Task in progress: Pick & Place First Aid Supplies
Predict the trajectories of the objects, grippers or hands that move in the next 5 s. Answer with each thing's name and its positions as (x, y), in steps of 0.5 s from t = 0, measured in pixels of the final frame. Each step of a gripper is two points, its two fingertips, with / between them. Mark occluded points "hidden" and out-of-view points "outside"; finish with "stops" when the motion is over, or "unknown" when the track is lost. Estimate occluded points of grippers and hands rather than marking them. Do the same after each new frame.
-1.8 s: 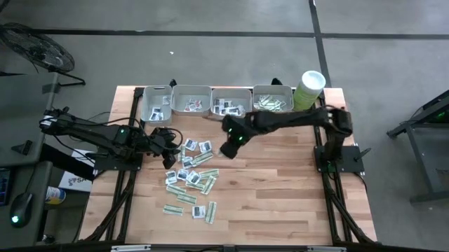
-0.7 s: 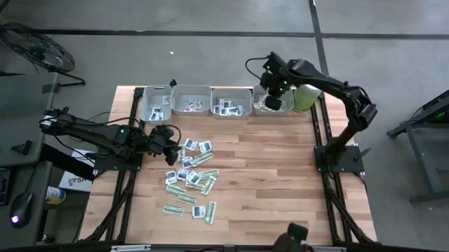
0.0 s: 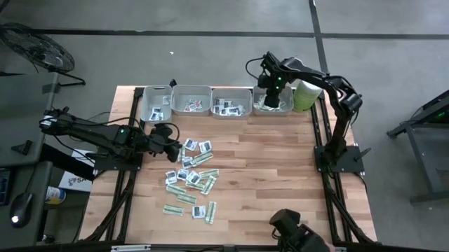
green-striped wrapped bandage: (181, 153) (181, 153) (181, 153) (181, 153) (181, 153) (181, 153) (181, 153) (181, 153) (181, 152) (190, 139) (204, 118)
robot's left gripper: (180, 143)/(182, 146) (181, 142)/(184, 144) (181, 142)/(184, 144) (182, 143)/(186, 146) (182, 147)/(185, 151) (180, 147)/(181, 151) (180, 144)/(181, 148) (181, 144)/(181, 149) (179, 149)/(179, 151) (183, 150)/(183, 150) (199, 120)/(199, 120)
robot's right gripper: (268, 97)/(268, 97) (271, 96)/(272, 92) (262, 102)/(264, 99) (258, 105)/(260, 101) (264, 95)/(266, 90) (269, 95)/(271, 91) (268, 100)/(269, 95) (268, 100)/(269, 95) (269, 101)/(270, 95) (268, 104)/(269, 99) (255, 105)/(256, 100)

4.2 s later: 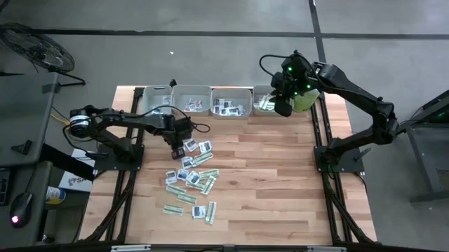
green-striped wrapped bandage: (181, 152) (195, 131) (210, 110) (217, 97) (220, 87) (221, 84) (221, 84) (227, 81) (258, 76) (269, 88) (271, 99)
green-striped wrapped bandage: (202, 157) (206, 156) (210, 156) stops
robot's left gripper: (178, 150)/(178, 150) (189, 140)/(189, 140) (204, 108)/(204, 108) (213, 92)/(213, 92) (213, 84)/(213, 84) (213, 84)/(213, 84) (213, 84)/(213, 84) (208, 79)/(212, 85) (190, 79)/(197, 87) (188, 88)/(194, 95) (187, 92)/(193, 99)
robot's right gripper: (269, 101)/(270, 96) (265, 106)/(266, 101) (248, 103)/(249, 98) (236, 101)/(238, 91) (223, 94)/(227, 84) (225, 89)/(227, 85) (227, 88)/(227, 88) (231, 85)/(231, 85) (260, 81)/(260, 81) (268, 88)/(268, 88) (268, 98)/(268, 98)

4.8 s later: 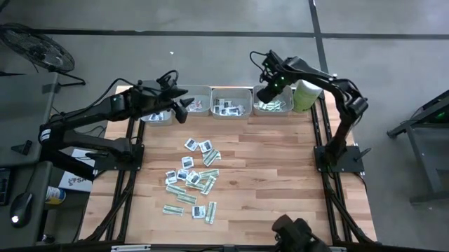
square white and blue packet: (205, 146) (205, 146) (205, 146) (205, 146) (205, 146) (205, 146) (206, 146) (203, 145) (197, 142) (203, 128) (219, 110)
robot's left gripper: (188, 91)/(194, 98) (186, 94)/(192, 101) (185, 107)/(191, 114) (182, 130)/(188, 135) (189, 133)/(191, 140) (194, 137)/(195, 145) (194, 143)/(194, 150) (192, 149)/(192, 149) (187, 147)/(187, 147) (208, 122)/(208, 122) (224, 106)/(224, 106)
robot's right gripper: (268, 96)/(268, 96) (267, 98)/(268, 97) (269, 94)/(273, 91) (267, 90)/(272, 86) (263, 90)/(268, 85) (263, 91)/(267, 86) (263, 92)/(267, 87) (262, 94)/(266, 89) (259, 98)/(262, 93) (256, 101)/(258, 96) (255, 100)/(258, 95)

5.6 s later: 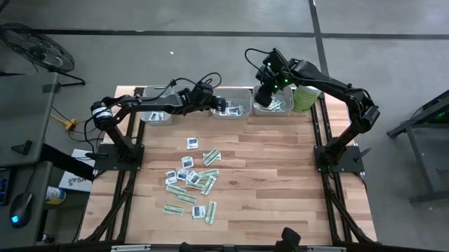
green-striped wrapped bandage: (211, 157) (211, 157) (211, 157) (211, 157) (211, 157) (211, 157) (211, 157) (211, 157) (211, 157) (219, 139) (228, 117)
robot's left gripper: (219, 99)/(219, 99) (223, 102)/(223, 102) (221, 103)/(226, 104) (214, 106)/(221, 109) (211, 136)/(215, 141) (209, 146)/(213, 151) (210, 147)/(213, 151) (213, 149)/(216, 153) (214, 151)/(215, 152) (214, 150)/(214, 150) (227, 112)/(227, 112)
robot's right gripper: (256, 96)/(259, 91) (253, 94)/(256, 88) (251, 98)/(253, 92) (255, 108)/(256, 102) (261, 111)/(262, 104) (262, 112)/(263, 106) stops

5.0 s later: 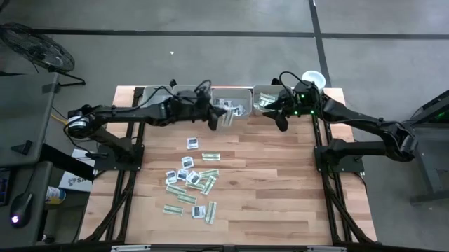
green-striped wrapped bandage: (228, 117) (235, 104) (236, 104) (236, 104) (236, 104) (237, 101) (262, 94) (264, 98) (265, 100) hidden hidden
robot's left gripper: (227, 112)/(227, 112) (232, 99)/(232, 99) (232, 99)/(232, 99) (233, 98)/(233, 98) (232, 98)/(232, 98) (230, 96)/(232, 100) (210, 88)/(215, 94) (201, 91)/(207, 96) (192, 101)/(198, 107) (184, 119)/(190, 125) (183, 131)/(188, 135)
robot's right gripper: (262, 114)/(264, 108) (250, 111)/(252, 104) (241, 112)/(243, 106) (234, 111)/(235, 106) (235, 109)/(235, 109) (238, 108)/(238, 108) (263, 101)/(263, 101) (267, 103)/(267, 103) (266, 105)/(269, 105) (258, 99)/(263, 99) (249, 98)/(252, 96)

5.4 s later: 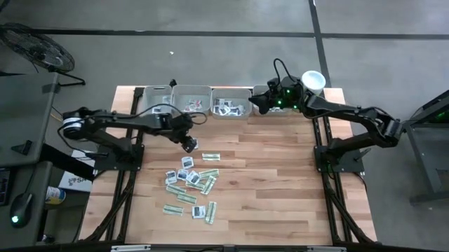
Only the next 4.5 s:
square white and blue packet: (192, 143) (192, 143) (192, 143) (191, 142) (190, 142) (198, 133) (210, 119) (223, 105) stops
robot's left gripper: (187, 139)/(192, 144) (188, 137)/(192, 143) (185, 139)/(189, 144) (183, 142)/(186, 145) (185, 144)/(185, 144) (199, 130)/(199, 130) (218, 102)/(218, 102) (222, 98)/(222, 98) (220, 102)/(220, 102) (220, 104)/(222, 106)
robot's right gripper: (248, 99)/(251, 97) (248, 101)/(250, 99) (248, 101)/(250, 99) (248, 102)/(250, 100) (247, 102)/(249, 101) (247, 104)/(249, 102) (238, 108)/(240, 104) (239, 106)/(241, 102) (239, 107)/(241, 103) (238, 111)/(240, 107)

